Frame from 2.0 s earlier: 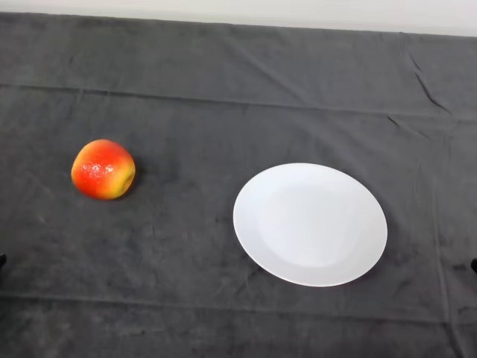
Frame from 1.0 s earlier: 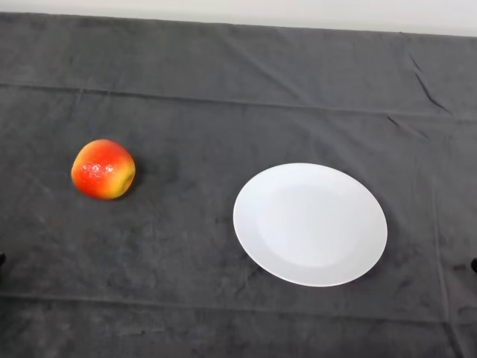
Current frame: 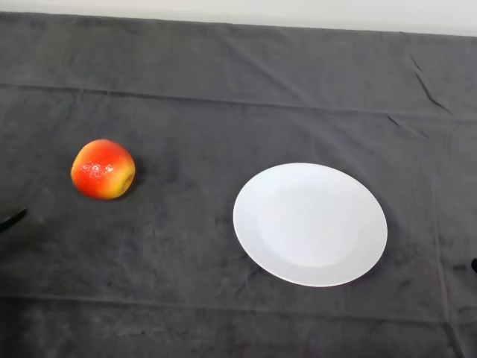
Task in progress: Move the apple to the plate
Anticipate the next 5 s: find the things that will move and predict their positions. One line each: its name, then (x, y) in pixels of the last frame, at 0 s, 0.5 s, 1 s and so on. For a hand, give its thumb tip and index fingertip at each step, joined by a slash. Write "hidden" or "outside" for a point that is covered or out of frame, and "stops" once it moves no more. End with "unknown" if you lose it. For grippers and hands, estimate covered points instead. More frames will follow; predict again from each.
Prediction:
red-yellow apple: (103, 169) (103, 169) (103, 169) (103, 169) (101, 169) (111, 169) (133, 167) (169, 160) (212, 142) (256, 166) (285, 187)
left robot hand: (25, 211)/(0, 112) (69, 195)/(0, 86) (113, 196)/(0, 78) (130, 201)/(19, 78) (162, 214)/(63, 91) (160, 197)/(122, 118) (161, 186)/(151, 138) (195, 184)/(190, 135) (237, 169)/(238, 114) (279, 195)/(288, 142) (305, 220)/(323, 167)

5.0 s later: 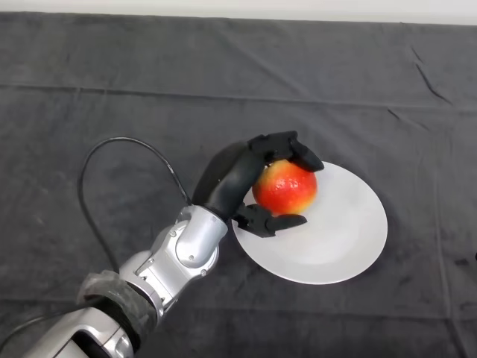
red-yellow apple: (285, 187) (291, 198) (293, 207) (290, 192) (292, 192) (291, 201) stops
left robot hand: (305, 220)/(323, 167) (309, 233)/(329, 177) (297, 261)/(300, 110) (279, 225)/(267, 62) (198, 199)/(133, 41) (114, 193)/(0, 56) (34, 181)/(0, 75) outside outside outside outside

